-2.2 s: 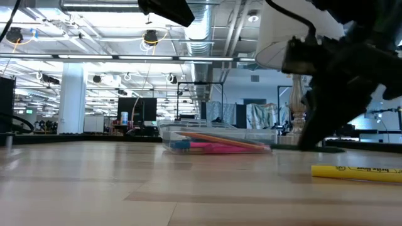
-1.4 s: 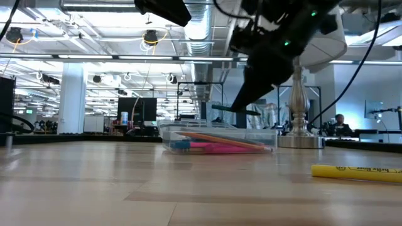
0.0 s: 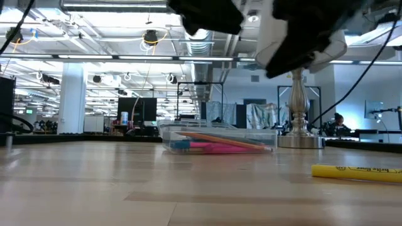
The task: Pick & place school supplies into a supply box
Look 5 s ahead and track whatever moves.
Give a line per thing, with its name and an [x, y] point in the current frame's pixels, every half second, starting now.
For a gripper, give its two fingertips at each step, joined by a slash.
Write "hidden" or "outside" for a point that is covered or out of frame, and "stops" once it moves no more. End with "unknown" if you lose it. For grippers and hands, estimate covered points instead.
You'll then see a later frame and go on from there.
yellow highlighter: [374, 175] [374, 175] [374, 175] [374, 175] [374, 175] [354, 172] [314, 167] [239, 147] [237, 110] [223, 124] [217, 141]
robot's left gripper: [242, 30]/[243, 22] [294, 50]/[297, 39] [317, 80]/[321, 70] [357, 125]/[367, 123] [387, 190]/outside [351, 206]/[355, 208] [263, 181]/[264, 182] [212, 154]/[212, 154] [221, 107]/[221, 107] [207, 122]/[208, 123] [203, 112]/[206, 113]
robot's right gripper: [264, 72]/[264, 77] [327, 76]/[326, 85] [363, 106]/[362, 114] [371, 120]/[369, 125] [378, 125]/[376, 129] [378, 125]/[376, 130] [377, 123]/[376, 129] [373, 119]/[372, 125] [372, 113]/[371, 121] [368, 103]/[367, 113] [340, 98]/[342, 107]

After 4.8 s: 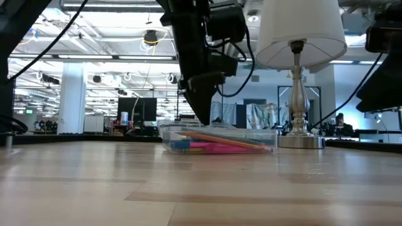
dark green marker: [234, 139] [234, 139] [234, 139] [234, 139] [235, 139] [240, 140] [245, 141] [246, 141] [245, 142] [242, 143] [234, 143]
clear plastic supply box with hinged lid: [217, 137] [217, 137] [217, 137] [217, 137] [218, 138] [222, 138] [229, 139] [232, 139] [231, 137] [226, 129] [222, 120]
robot's left gripper: [203, 123]/[206, 125] [191, 88]/[193, 89] [171, 96]/[173, 96] [168, 115]/[172, 114] [167, 132]/[171, 132] [166, 135]/[168, 133] [166, 136]/[167, 135] [170, 134]/[170, 133] [177, 130]/[178, 128] [180, 114]/[181, 111] [195, 96]/[194, 92]
robot's right gripper: [358, 99]/[358, 109] [303, 79]/[306, 89] [279, 79]/[283, 88] [278, 120]/[285, 129] [278, 128]/[286, 137] [284, 136]/[292, 144] [294, 146]/[299, 150] [295, 153]/[297, 153] [289, 152]/[290, 152] [290, 153]/[291, 152] [281, 147]/[282, 147]

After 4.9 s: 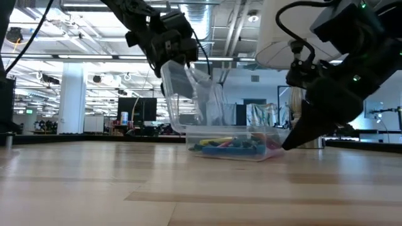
dark green marker: [236, 143] [226, 142] [213, 140] [205, 143] [205, 143] [202, 143] [199, 143] [202, 142] [208, 141] [210, 141] [213, 141]
yellow highlighter: [216, 141] [203, 141] [190, 141] [184, 142] [184, 142] [181, 142] [178, 142] [177, 141] [178, 140] [179, 139] [181, 141]
clear plastic supply box with hinged lid: [224, 122] [214, 115] [206, 121] [202, 136] [202, 136] [199, 136] [196, 137] [200, 136] [207, 135] [210, 134] [214, 135]
robot's left gripper: [192, 96]/[192, 92] [202, 89]/[201, 85] [212, 87]/[211, 83] [212, 117]/[212, 114] [215, 117]/[215, 114] [215, 117]/[216, 114] [187, 101]/[187, 99] [163, 136]/[161, 134] [169, 134]/[167, 132] [172, 134]/[171, 132] [176, 136]/[175, 135]
robot's right gripper: [284, 149]/[285, 149] [269, 138]/[270, 138] [252, 125]/[253, 126] [246, 118]/[248, 120] [236, 108]/[238, 110] [235, 117]/[236, 120] [237, 122]/[237, 124] [235, 120]/[236, 123] [235, 120]/[235, 123] [237, 123]/[238, 125] [237, 123]/[238, 126]

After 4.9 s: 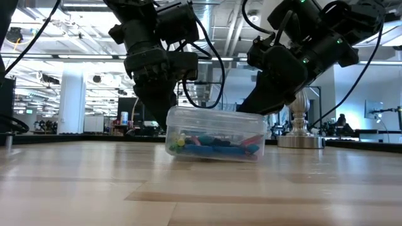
dark green marker: [214, 141] [210, 143] [212, 143] [217, 143] [219, 143] [226, 144] [227, 144] [225, 143] [225, 143] [227, 144] [229, 144]
yellow highlighter: [182, 140] [180, 144] [184, 144] [187, 144] [189, 144] [196, 144] stops
clear plastic supply box with hinged lid: [215, 134] [208, 137] [211, 137] [216, 137] [219, 137] [229, 135] [231, 136] [228, 137] [227, 137] [230, 137] [232, 137]
robot's left gripper: [176, 134]/[175, 132] [175, 141]/[176, 140] [178, 139]/[180, 138] [175, 159]/[176, 157] [176, 156]/[178, 155] [176, 156]/[178, 155] [176, 151]/[178, 150] [177, 143]/[178, 141] [205, 85]/[205, 81] [203, 122]/[203, 120] [201, 124]/[201, 122]
robot's right gripper: [238, 124]/[238, 126] [236, 121]/[237, 124] [236, 126]/[237, 129] [224, 132]/[225, 135] [224, 135]/[226, 138] [225, 112]/[226, 115] [232, 92]/[233, 96] [248, 121]/[249, 123] [247, 122]/[248, 124] [245, 120]/[247, 122] [273, 119]/[276, 120]

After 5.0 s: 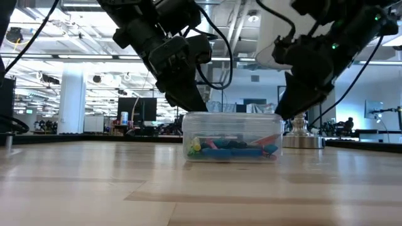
dark green marker: [229, 144] [221, 144] [231, 145] [214, 144] [210, 144] [210, 144] [214, 144] stops
yellow highlighter: [196, 144] [190, 144] [196, 146] [183, 144] [179, 144] [179, 144] [184, 144] stops
clear plastic supply box with hinged lid: [232, 137] [221, 137] [238, 137] [217, 137] [211, 137] [211, 137] [215, 137] stops
robot's left gripper: [201, 124]/[201, 122] [198, 126]/[198, 124] [205, 138]/[205, 136] [204, 112]/[204, 111] [172, 106]/[172, 105] [168, 128]/[168, 128] [175, 129]/[175, 129] [191, 85]/[191, 84] outside [119, 11]/[119, 10] [103, 22]/[103, 20]
robot's right gripper: [273, 119]/[276, 120] [263, 134]/[265, 136] [265, 141]/[267, 142] [271, 119]/[274, 121] [251, 93]/[253, 97] [245, 93]/[247, 97] [246, 94]/[248, 98] [240, 66]/[242, 72] outside [319, 19]/[316, 27] [327, 31]/[323, 39]

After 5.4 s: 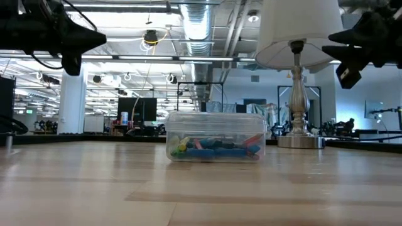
robot's left gripper: [107, 40]/[106, 38] [104, 45]/[104, 43] [104, 50]/[103, 49] [104, 58]/[103, 56] stops
robot's right gripper: [330, 39]/[323, 48] [318, 49]/[314, 57] [314, 61]/[311, 68] [311, 85]/[309, 91] stops

